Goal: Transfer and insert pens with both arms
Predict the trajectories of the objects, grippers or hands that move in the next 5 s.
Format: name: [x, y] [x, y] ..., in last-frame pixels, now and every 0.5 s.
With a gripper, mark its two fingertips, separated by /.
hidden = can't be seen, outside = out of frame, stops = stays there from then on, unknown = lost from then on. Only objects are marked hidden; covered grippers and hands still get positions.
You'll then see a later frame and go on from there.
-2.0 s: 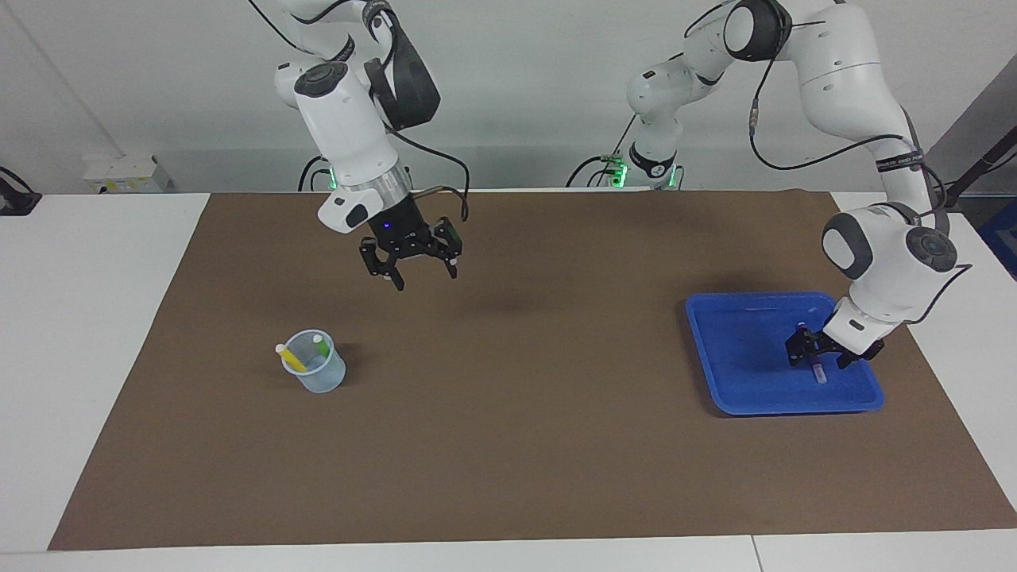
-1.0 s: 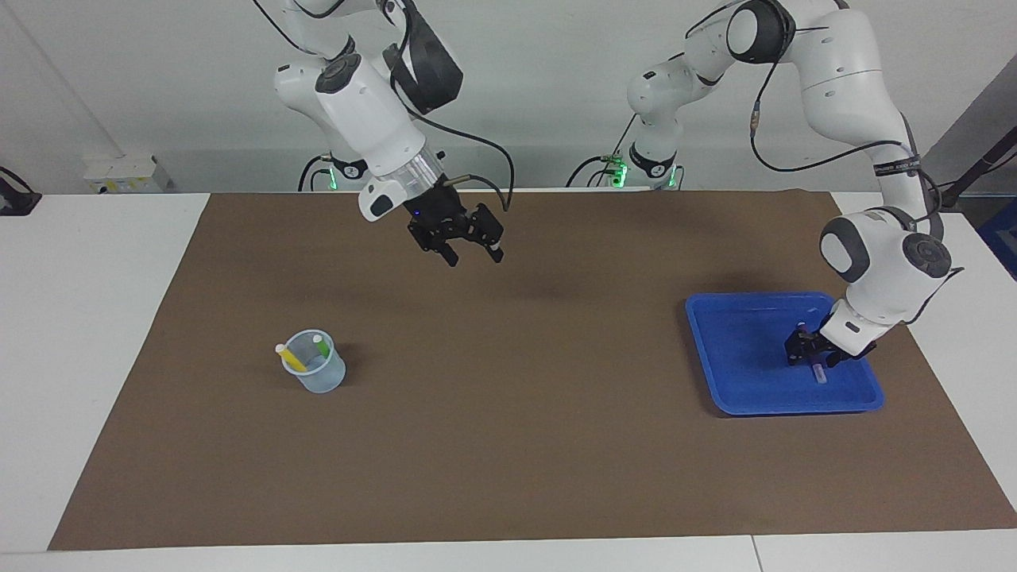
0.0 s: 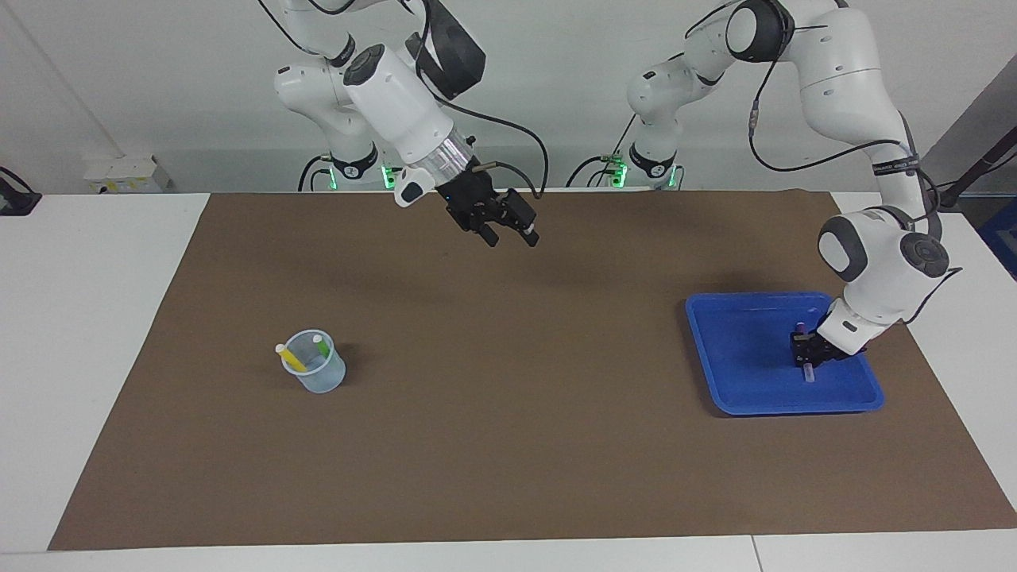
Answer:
purple pen: [804, 353] [791, 337] [781, 334] [759, 309] [694, 278] [642, 268] [604, 264] [589, 265] [579, 266] stops
robot's left gripper: [802, 363]/[810, 364] [792, 350]/[799, 350] [781, 348]/[789, 348] [760, 322]/[766, 320] [696, 295]/[700, 290] [646, 284]/[649, 278] [606, 278]/[608, 271] [591, 279]/[593, 272] [583, 280]/[584, 272] stops
robot's right gripper: [497, 243]/[534, 242] [502, 241]/[539, 241] [504, 241]/[540, 241] [504, 241]/[540, 241] [505, 241]/[540, 241] [527, 241]/[563, 238] [546, 243]/[582, 240] [552, 244]/[588, 239] [566, 246]/[589, 242] [556, 251]/[585, 246] [559, 256]/[576, 253]

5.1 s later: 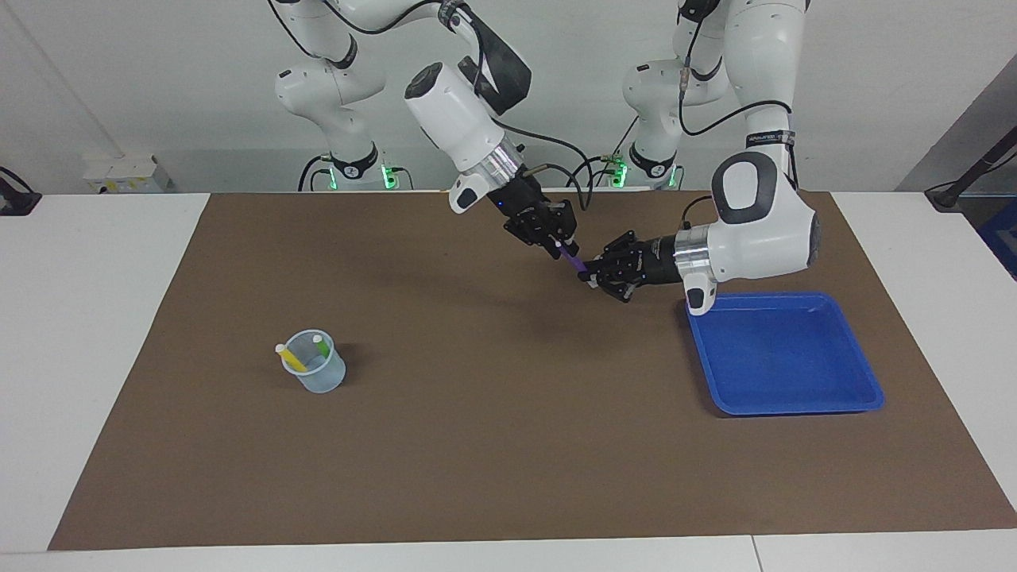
purple pen: [575, 264] [575, 264] [573, 268] [555, 281] [500, 300] [421, 305] [329, 320] [302, 341] [304, 348] [307, 351] [309, 359]
robot's left gripper: [580, 278]/[582, 271] [581, 279]/[583, 272] [581, 284]/[585, 267] [593, 288]/[604, 250] [606, 286]/[627, 254] [624, 285]/[659, 265] [651, 282]/[698, 275] [686, 277]/[740, 275] [731, 256]/[788, 252] [722, 220]/[779, 218] [718, 221]/[774, 221]
robot's right gripper: [563, 255]/[575, 253] [564, 256]/[572, 255] [562, 258]/[570, 256] [541, 273]/[550, 270] [477, 298]/[485, 294] [383, 299]/[393, 295] [304, 312]/[315, 307] [287, 333]/[298, 328] [298, 343]/[308, 339] [299, 348]/[309, 343] [287, 352]/[318, 338]

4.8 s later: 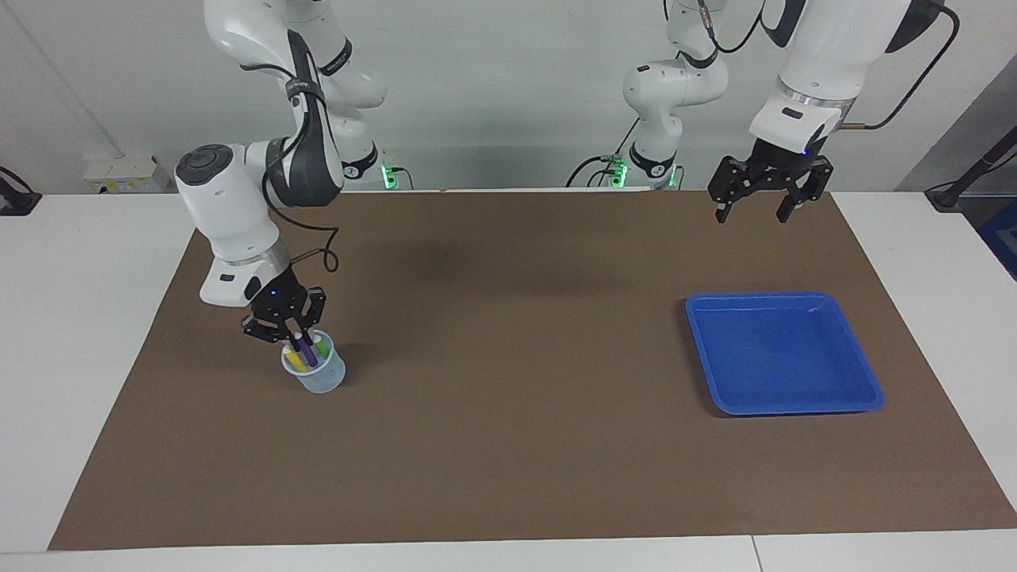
purple pen: [308, 353] [310, 370] stops
robot's right gripper: [296, 350]/[311, 343] [282, 353]/[321, 335] [281, 353]/[320, 335] [276, 345]/[317, 326] [267, 324]/[322, 299] [318, 293]/[374, 266] [321, 275]/[376, 253] [271, 228]/[329, 211] [254, 195]/[315, 182] [240, 206]/[300, 197] [261, 215]/[320, 205]

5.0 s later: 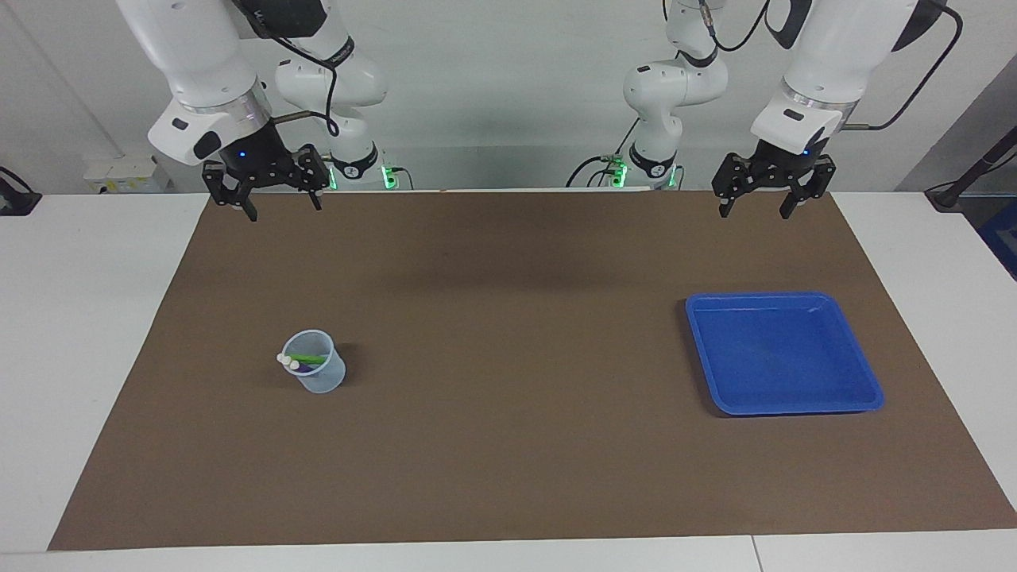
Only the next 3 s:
robot's right gripper: [258, 216]/[318, 205] [265, 214]/[324, 206] [260, 218]/[320, 210] [255, 218]/[315, 211] [249, 219]/[309, 213] [223, 223]/[283, 219] [223, 224]/[283, 219]

